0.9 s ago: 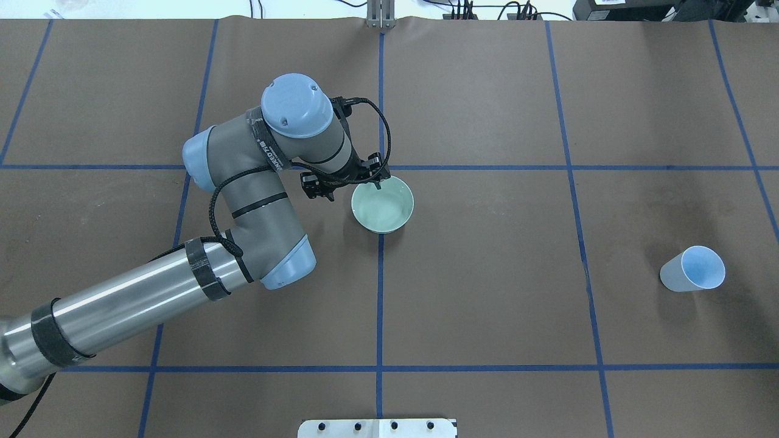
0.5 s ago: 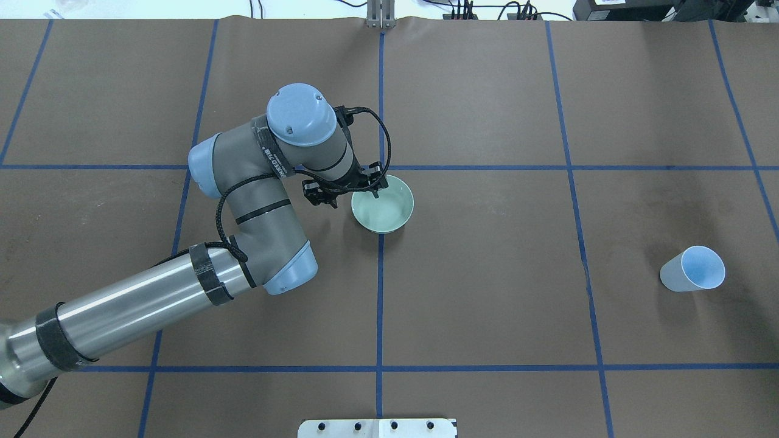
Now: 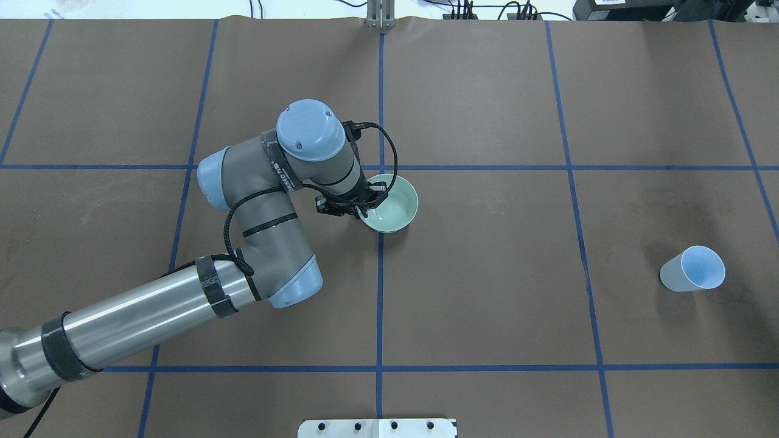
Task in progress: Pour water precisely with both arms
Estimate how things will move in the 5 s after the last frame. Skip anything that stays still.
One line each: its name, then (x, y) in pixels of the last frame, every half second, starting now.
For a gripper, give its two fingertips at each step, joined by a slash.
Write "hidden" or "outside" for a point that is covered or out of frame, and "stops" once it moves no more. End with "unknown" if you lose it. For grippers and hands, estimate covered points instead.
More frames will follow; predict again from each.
pale green bowl: (388, 203) (382, 181) (336, 157) (198, 181) (107, 205) (85, 221) (78, 229) stops
robot's left gripper: (357, 214)/(366, 212) (353, 192)/(354, 191) (284, 158)/(285, 158) (146, 178)/(147, 178) (77, 207)/(78, 207) (60, 223)/(61, 223) (47, 230)/(53, 231) (16, 204)/(59, 204) outside/(32, 152) outside outside

